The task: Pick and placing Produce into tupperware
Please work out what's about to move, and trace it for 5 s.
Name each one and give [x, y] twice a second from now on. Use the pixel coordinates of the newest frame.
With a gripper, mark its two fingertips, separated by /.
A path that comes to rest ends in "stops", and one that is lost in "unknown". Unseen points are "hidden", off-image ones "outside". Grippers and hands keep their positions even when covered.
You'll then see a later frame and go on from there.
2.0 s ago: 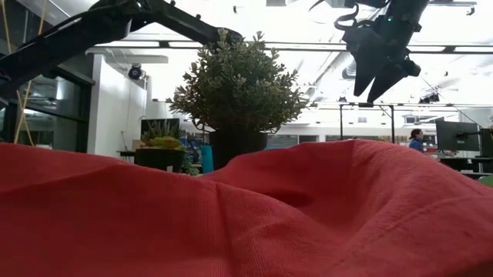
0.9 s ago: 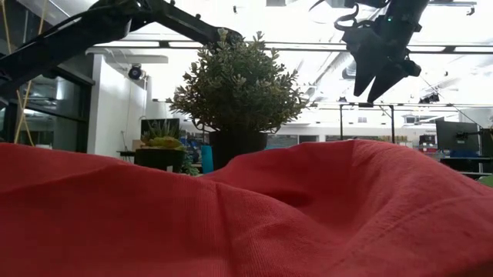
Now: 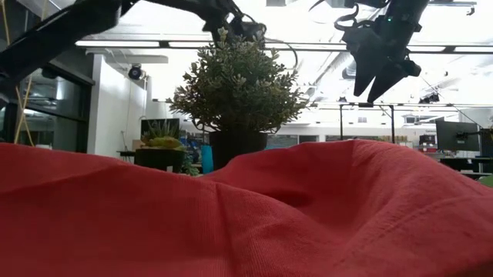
robot's left gripper: [231, 106]/[235, 103] [225, 62]/[228, 59] [201, 6]/[203, 2] outside [135, 17]/[136, 14] [127, 60]/[127, 58] [120, 61]/[120, 57] [111, 66]/[111, 62] [107, 76]/[107, 72] [102, 78]/[103, 75] [93, 76]/[92, 73]
robot's right gripper: [357, 97]/[369, 102] [357, 97]/[369, 102] [356, 96]/[368, 102] [352, 95]/[365, 101] [352, 95]/[365, 101] [353, 95]/[364, 101] [377, 124]/[389, 131] [398, 122]/[413, 134] [386, 79]/[409, 96] [400, 88]/[432, 102] [365, 92]/[401, 97]

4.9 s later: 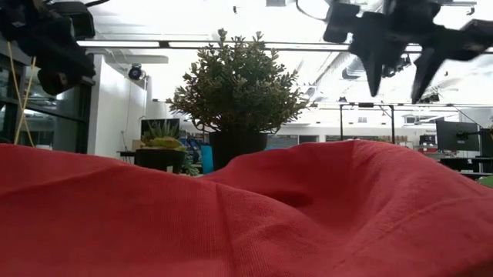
robot's left gripper: [96, 78]/[95, 74] [91, 75]/[90, 71] [86, 81]/[85, 77] [85, 81]/[84, 78] [84, 82]/[83, 79] [82, 85]/[81, 81] [82, 85]/[81, 81] [82, 85]/[81, 81] [84, 85]/[83, 81] [84, 84]/[83, 81] [87, 82]/[86, 79]
robot's right gripper: [378, 96]/[415, 101] [348, 109]/[386, 111] [346, 131]/[386, 133] [346, 150]/[392, 154] [342, 159]/[386, 162] [341, 176]/[386, 179] [347, 186]/[393, 188] [353, 186]/[388, 187] [374, 182]/[414, 182] [389, 164]/[431, 162] [389, 127]/[428, 126]

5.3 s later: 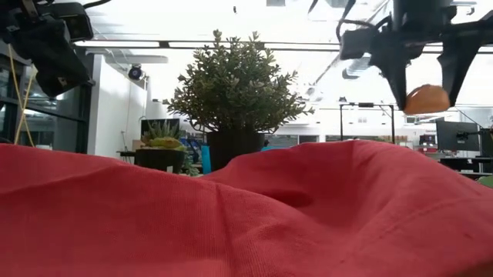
orange fruit half: [427, 100] [437, 71] [428, 62] [413, 70] [399, 78] [378, 102] [359, 109] [334, 107] [306, 103] [296, 106] hidden
robot's left gripper: [89, 82]/[88, 79] [95, 83]/[94, 80] [102, 84]/[103, 82] [101, 84]/[102, 81] [113, 70]/[114, 66] stops
robot's right gripper: [410, 108]/[447, 105] [422, 79]/[453, 78] [417, 67]/[437, 69] [413, 69]/[424, 72] [392, 79]/[401, 83] [371, 104]/[379, 108] [357, 117]/[364, 120] [332, 107]/[338, 110] [303, 100]/[308, 104] [286, 110]/[289, 115] [270, 117]/[273, 121]

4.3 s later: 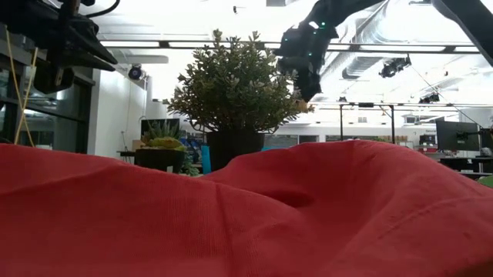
orange fruit half: [296, 106] hidden hidden hidden hidden [261, 142] [260, 144] [260, 147] hidden hidden hidden
robot's right gripper: [294, 105]/[297, 110] [275, 117]/[278, 121] [265, 119]/[269, 123] [257, 118]/[261, 123] [255, 129]/[259, 134] [255, 138]/[259, 143] [255, 142]/[260, 147] [257, 147]/[262, 151] [256, 147]/[262, 151] [256, 147]/[263, 152] [254, 128]/[261, 133]

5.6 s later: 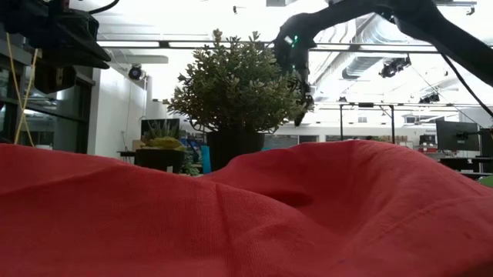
robot's left gripper: [109, 69]/[110, 65] [109, 69]/[110, 65] [110, 69]/[111, 65] [112, 51]/[112, 46] [107, 19]/[107, 12] outside [6, 28]/[7, 23] outside outside outside outside
robot's right gripper: [293, 118]/[298, 124] [318, 104]/[323, 111] [366, 93]/[372, 102] [372, 81]/[377, 92] [375, 80]/[380, 91] [368, 79]/[373, 91] [363, 79]/[369, 90] [358, 77]/[364, 89] [354, 76]/[359, 87] stops

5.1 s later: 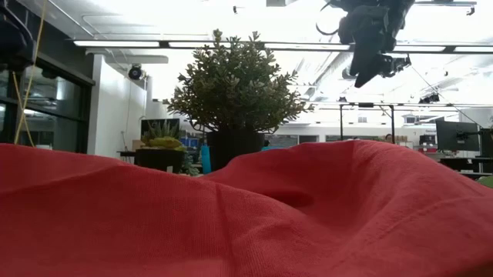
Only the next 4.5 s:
robot's left gripper: outside [12, 145]/[23, 143] [41, 150]/[49, 149] [24, 160]/[30, 160] [22, 179]/[28, 181] [19, 182]/[24, 185] [22, 183]/[23, 184] [29, 184]/[30, 184] [30, 182]/[31, 182] [47, 158]/[48, 158]

